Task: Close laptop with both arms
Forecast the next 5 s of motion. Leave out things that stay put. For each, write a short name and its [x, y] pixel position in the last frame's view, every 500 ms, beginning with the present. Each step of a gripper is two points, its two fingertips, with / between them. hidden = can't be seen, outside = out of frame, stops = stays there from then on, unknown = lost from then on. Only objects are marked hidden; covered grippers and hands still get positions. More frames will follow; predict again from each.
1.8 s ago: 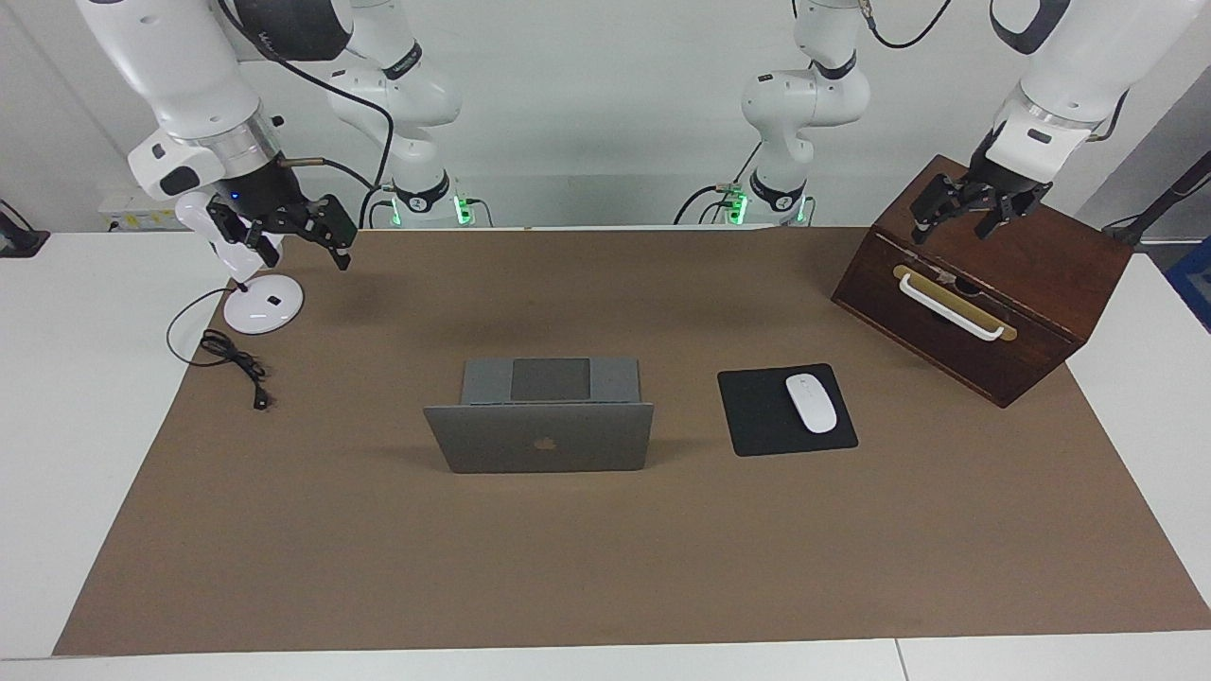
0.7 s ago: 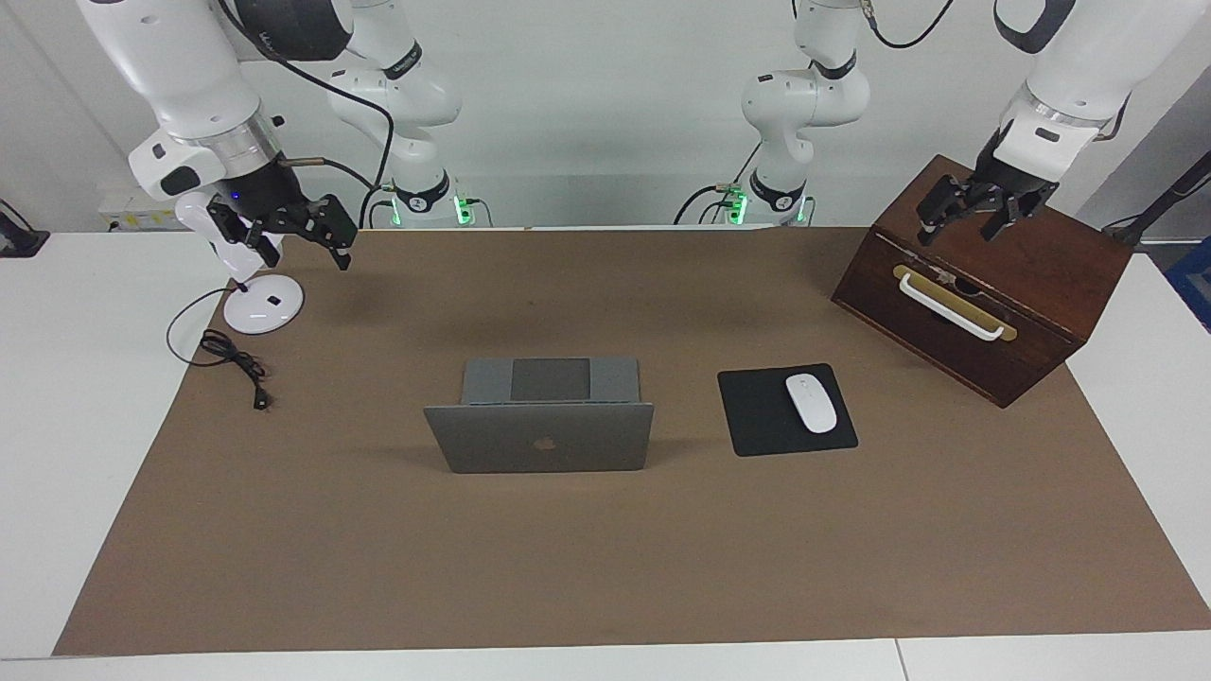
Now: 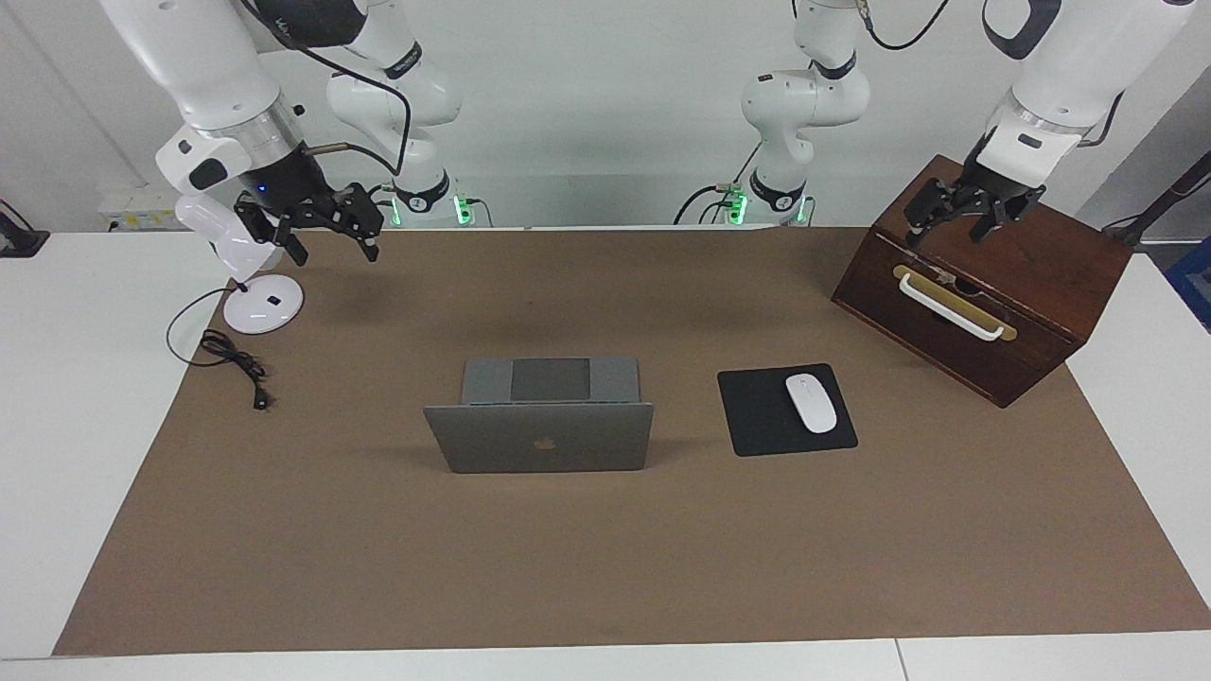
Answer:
robot's left gripper: [915, 241]/[974, 237] [938, 248]/[966, 244] [957, 255]/[958, 255] [920, 294]/[921, 294] [826, 323]/[827, 324] [734, 339]/[734, 339] [680, 370]/[680, 370] [649, 375]/[650, 375] [631, 375]/[631, 375] stops
robot's right gripper: [308, 261]/[374, 258] [339, 280]/[407, 264] [365, 319]/[409, 302] [367, 337]/[411, 319] [384, 387]/[438, 359] [417, 413]/[439, 401] [448, 427]/[448, 427] [465, 449]/[466, 449] [474, 447]/[474, 447] [490, 444]/[491, 443] [491, 444]/[491, 444]

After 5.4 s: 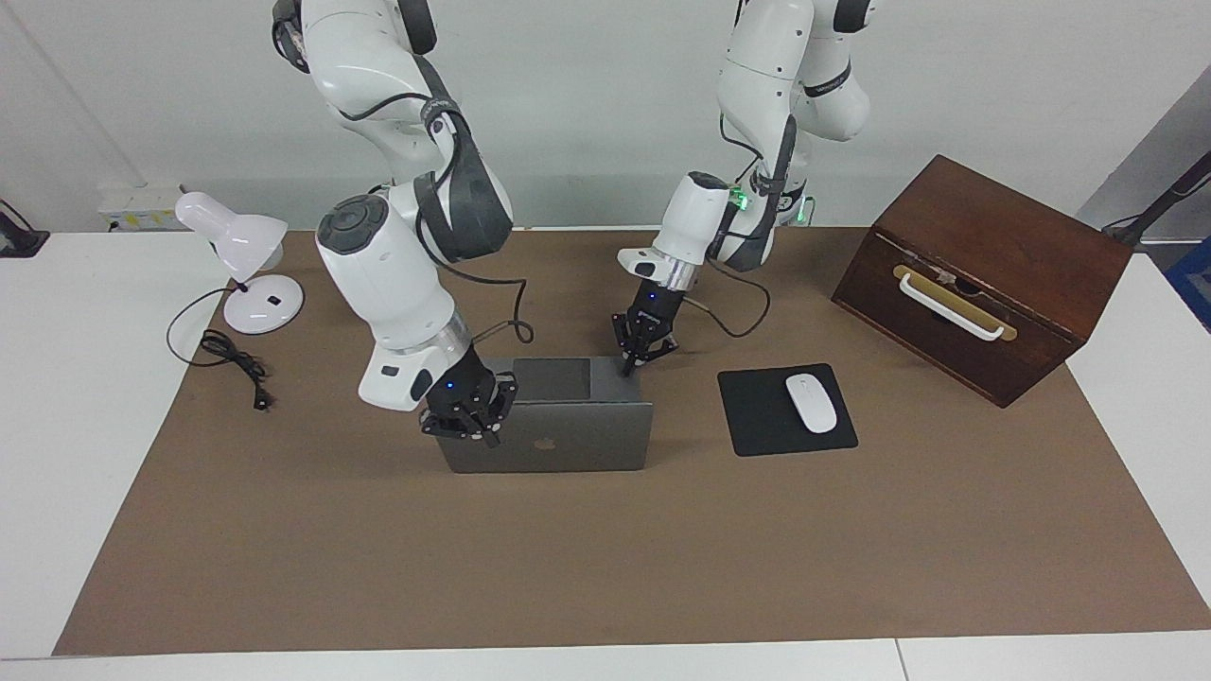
robot's right gripper: [491, 443]/[492, 442] [505, 426]/[506, 425] [505, 410]/[506, 410] [500, 401]/[501, 401] [498, 392]/[499, 392] [500, 387]/[500, 387] [502, 385]/[502, 385] stops

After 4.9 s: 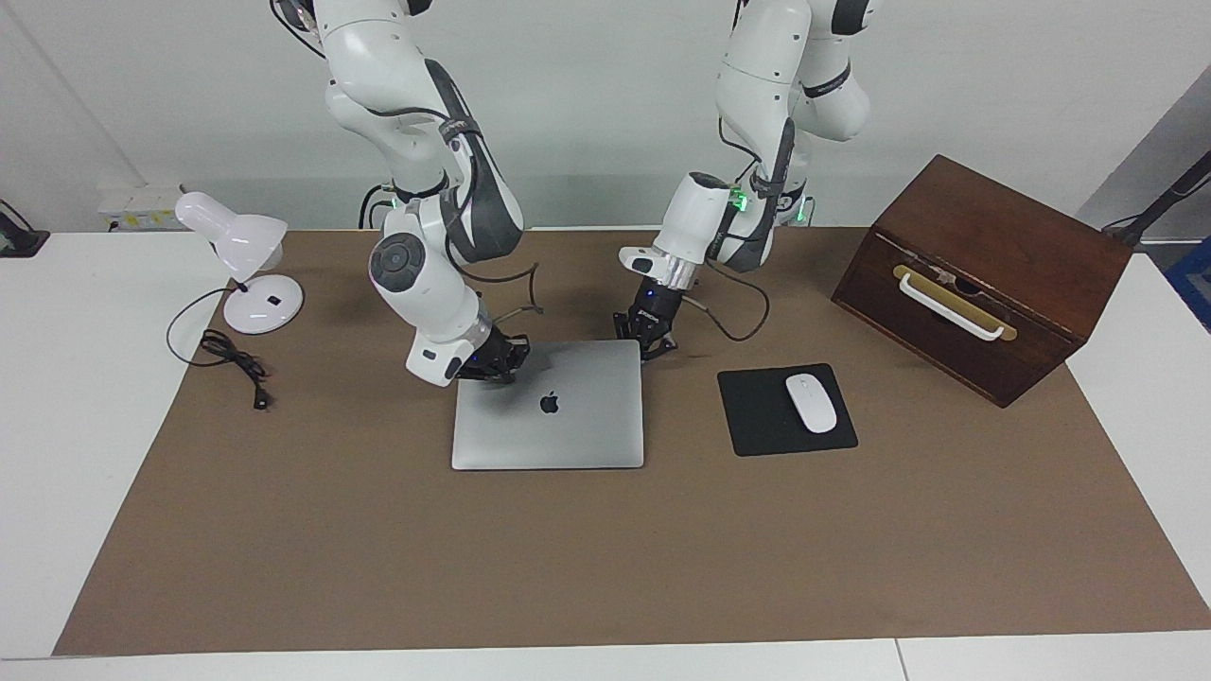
robot's left gripper: [627, 375]/[627, 376] [627, 375]/[627, 376] [627, 375]/[627, 376] [627, 376]/[628, 376] [636, 372]/[636, 372] [667, 348]/[667, 348] [713, 310]/[714, 310] [761, 290]/[761, 290] [809, 268]/[815, 271] [847, 236]/[893, 247] [865, 228]/[926, 239]
robot's right gripper: [509, 380]/[510, 380] [510, 379]/[511, 378] [507, 369]/[508, 369] [485, 353]/[486, 353] [451, 323]/[453, 322] [396, 297]/[434, 288] [348, 281]/[413, 270] [317, 282]/[382, 274] [289, 281]/[355, 277] [252, 279]/[319, 278] [251, 276]/[319, 276]

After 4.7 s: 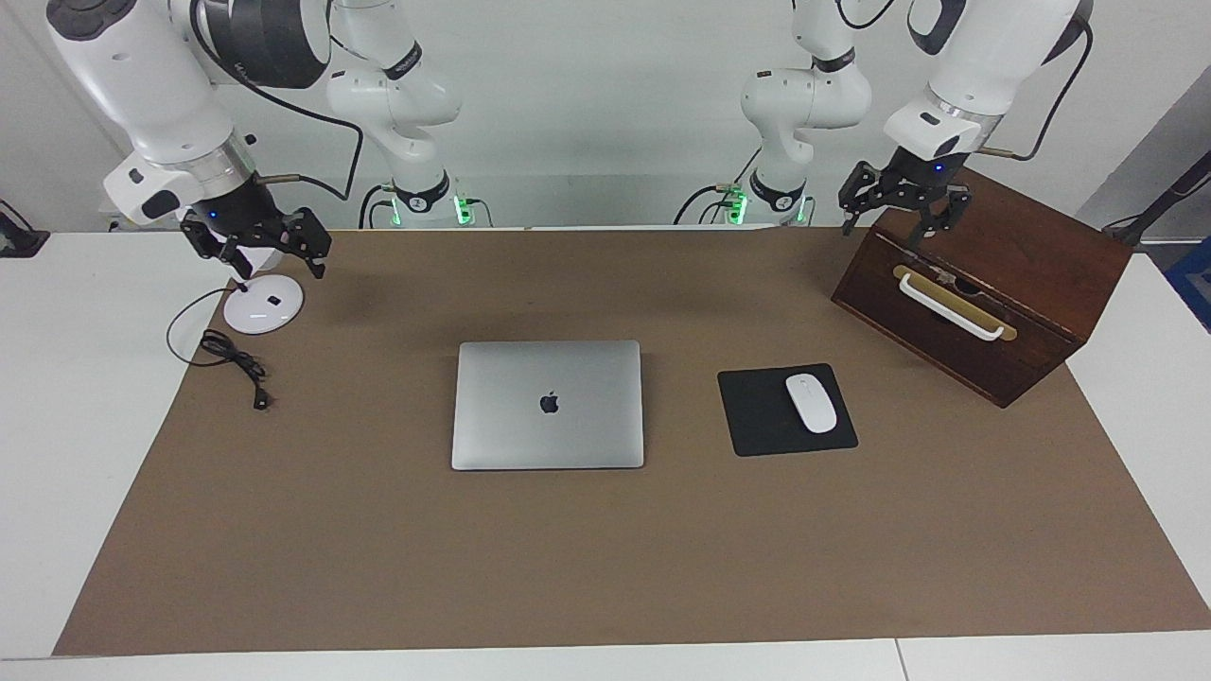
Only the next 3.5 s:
robot's left gripper: [855, 230]/[915, 243] [870, 224]/[932, 236] [899, 210]/[962, 215] [926, 201]/[989, 203] [917, 227]/[980, 229] [914, 234]/[975, 235] stops

